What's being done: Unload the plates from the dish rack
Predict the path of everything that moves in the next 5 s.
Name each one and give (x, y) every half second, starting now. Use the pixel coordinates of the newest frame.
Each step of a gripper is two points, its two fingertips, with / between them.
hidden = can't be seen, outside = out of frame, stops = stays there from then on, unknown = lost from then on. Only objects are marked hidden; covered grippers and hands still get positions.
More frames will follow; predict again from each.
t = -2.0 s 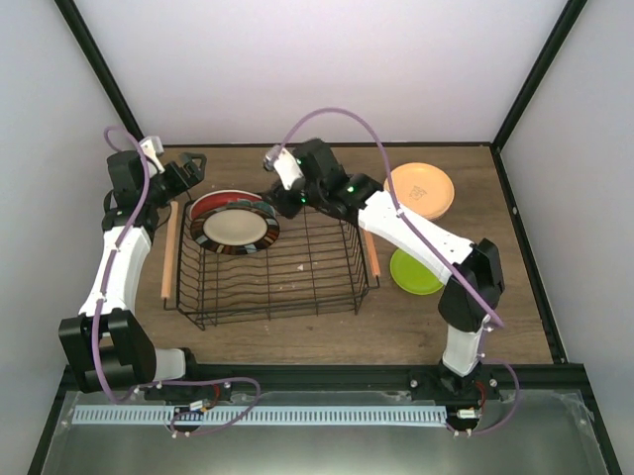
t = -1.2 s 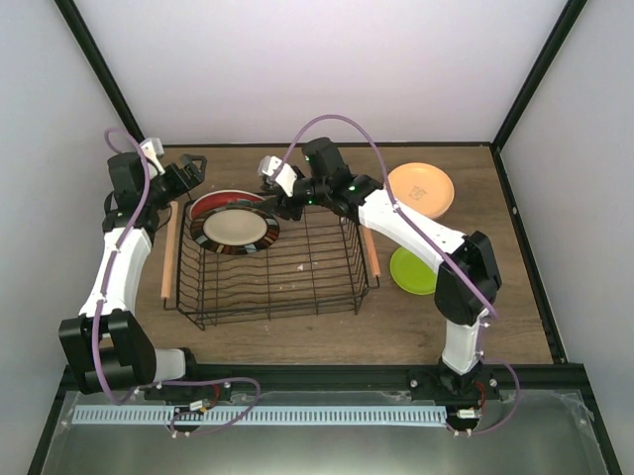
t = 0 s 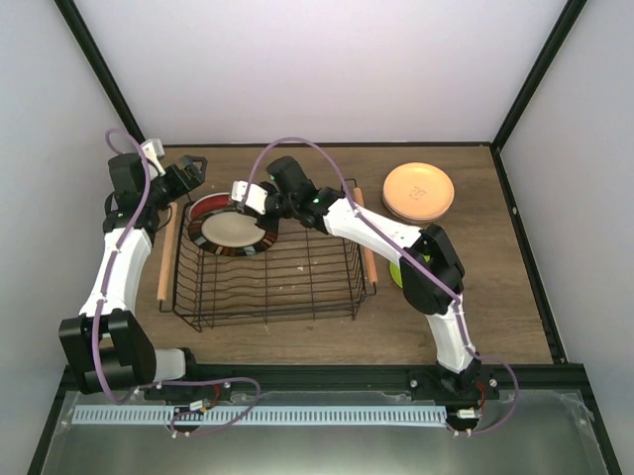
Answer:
cream plate with dark striped rim: (233, 231) (245, 228) (316, 195) (388, 162) (435, 156) (428, 170) (421, 184) (423, 192) stops
robot's right gripper: (239, 213)/(240, 211) (248, 209)/(248, 207) (270, 161)/(271, 158) (423, 78)/(425, 77) (464, 161)/(465, 163) (453, 176)/(453, 177) (446, 185)/(449, 192) (450, 187)/(458, 198) (447, 194)/(458, 203) (441, 201)/(454, 211) (448, 193)/(463, 204)

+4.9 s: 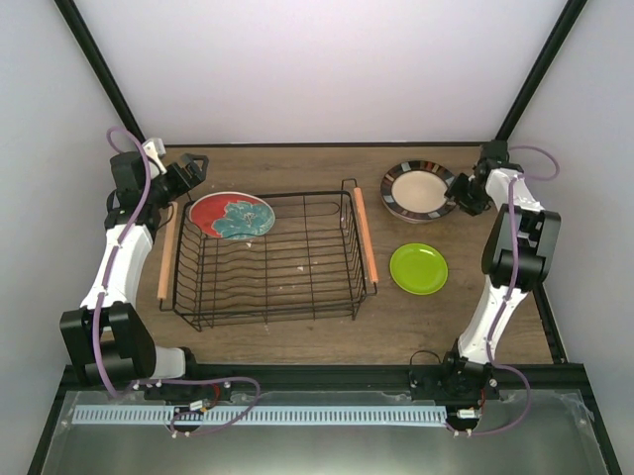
red plate with teal flower: (232, 216) (232, 216) (232, 216) (232, 216) (232, 216) (232, 215) (234, 213) (246, 194) (287, 131) (444, 119) (422, 170)
robot's left gripper: (181, 174)/(206, 158) (181, 174)/(206, 158) (180, 175)/(207, 161) (164, 175)/(200, 171) (164, 182)/(201, 181) (166, 185)/(203, 183) (167, 181)/(203, 179) (165, 176)/(201, 172) stops
robot's right gripper: (447, 196)/(461, 207) (401, 117)/(419, 119) (273, 191)/(282, 171) (243, 206)/(247, 186) (241, 205)/(245, 193) (240, 196)/(241, 193) (242, 194)/(242, 191) (250, 174)/(251, 171) (306, 108)/(308, 105) (482, 103)/(484, 104) (450, 172)/(451, 174)

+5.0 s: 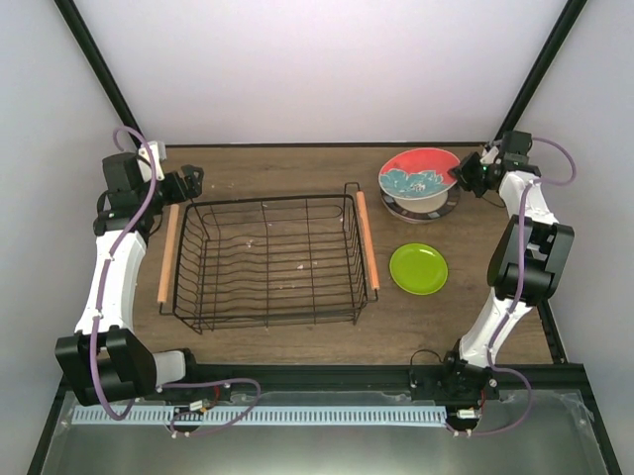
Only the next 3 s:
red plate with teal flower: (420, 174) (418, 185) stops
robot's right gripper: (450, 172)/(451, 173) (448, 183)/(449, 185) (445, 180)/(452, 190) (448, 187)/(458, 197) (448, 187)/(459, 197) (445, 164)/(468, 182) (427, 170)/(451, 187)

